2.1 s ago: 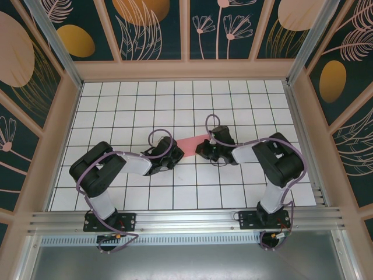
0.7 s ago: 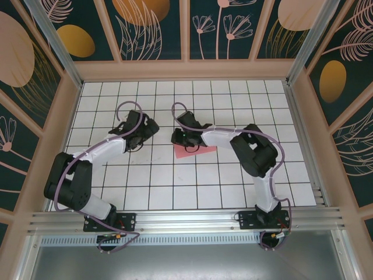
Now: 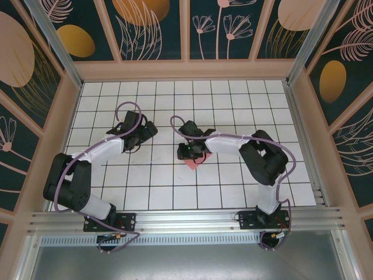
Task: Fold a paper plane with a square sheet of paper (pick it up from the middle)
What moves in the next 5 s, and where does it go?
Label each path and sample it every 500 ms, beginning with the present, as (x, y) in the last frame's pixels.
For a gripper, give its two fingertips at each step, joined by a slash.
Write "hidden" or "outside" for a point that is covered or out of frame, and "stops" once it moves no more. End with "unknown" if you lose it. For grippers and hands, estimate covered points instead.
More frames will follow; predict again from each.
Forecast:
pink folded paper sheet: (198, 152) (199, 152) (196, 149) (190, 145) stops
robot's left gripper: (135, 141)/(151, 130) (141, 140)/(157, 131) (149, 139)/(164, 130) (149, 145)/(163, 135) (143, 144)/(157, 133) stops
robot's right gripper: (181, 156)/(186, 156) (204, 139)/(216, 144) (201, 135)/(212, 138) (187, 133)/(196, 132) (174, 152)/(190, 148) (177, 156)/(193, 152) (178, 157)/(194, 154) (182, 155)/(194, 153) (176, 157)/(194, 152) (180, 161)/(198, 157) (183, 160)/(198, 157)

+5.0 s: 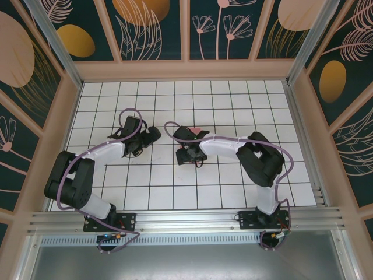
robot's left gripper: (142, 146)/(157, 135) (144, 148)/(158, 136) (144, 148)/(158, 136) (145, 148)/(159, 136) (145, 148)/(159, 137) (160, 144)/(170, 135) (179, 149)/(187, 142) (182, 150)/(186, 146) (182, 149)/(185, 146) (184, 154)/(187, 151) (186, 151)/(189, 148)
robot's right gripper: (183, 160)/(198, 157) (183, 159)/(198, 157) (181, 161)/(198, 157) (184, 159)/(199, 157) (184, 159)/(198, 157) (186, 158)/(198, 157) (187, 158)/(198, 157) (187, 157)/(198, 155) (194, 146)/(198, 146) stops

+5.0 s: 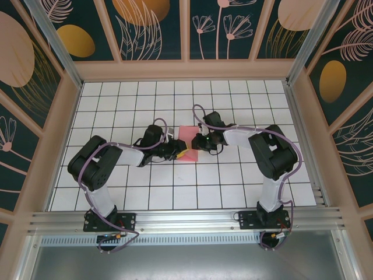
robot's right gripper: (193, 147)/(196, 148) (189, 152)/(189, 153) (191, 152)/(191, 152) (194, 151)/(194, 151) (196, 150)/(198, 150) (197, 144)/(202, 146) (194, 145)/(197, 146) stops

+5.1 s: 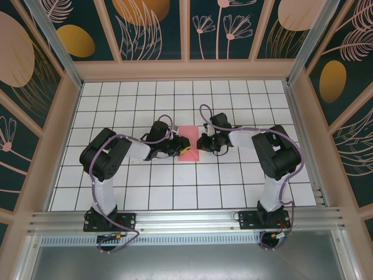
robot's left gripper: (189, 148)/(192, 145) (185, 152)/(187, 149) (181, 155)/(184, 153) (181, 155)/(184, 153) (185, 147)/(188, 146) (188, 145)/(189, 144) (187, 147)/(189, 146) (186, 148)/(188, 147) stops
robot's right gripper: (197, 147)/(199, 147) (195, 149)/(196, 149) (195, 149)/(196, 149) (194, 146)/(195, 146) (194, 146)/(195, 146) (194, 147)/(195, 147) (194, 147)/(195, 147) (194, 147)/(195, 148) (194, 147)/(195, 148) (194, 143)/(198, 144) (188, 155)/(190, 155)

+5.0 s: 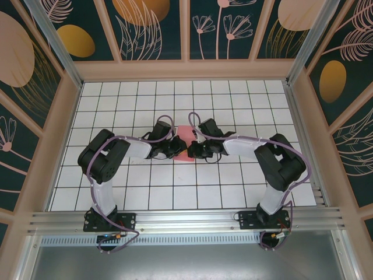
robot's right gripper: (188, 155)/(190, 155) (189, 158)/(190, 158) (190, 159)/(191, 159) (193, 159)/(194, 159) (190, 156)/(191, 156) (193, 163)/(194, 163) (189, 154)/(190, 154) (192, 158)/(192, 158) stops

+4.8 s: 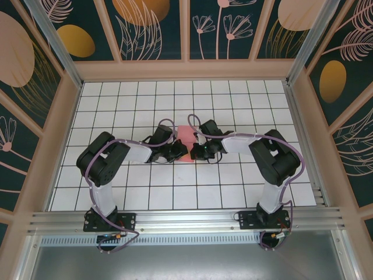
robot's left gripper: (187, 153)/(188, 153) (186, 151)/(187, 150) (178, 143)/(179, 142) (173, 135)/(175, 135) (182, 143)/(183, 143) stops
robot's right gripper: (192, 158)/(192, 158) (192, 158)/(193, 158) (193, 159)/(193, 159) (193, 158)/(193, 158) (192, 158)/(193, 158) (190, 153)/(190, 153) (186, 152)/(187, 152) (190, 157)/(190, 157) (194, 163)/(195, 163) (186, 149)/(186, 149) (188, 153)/(188, 153)

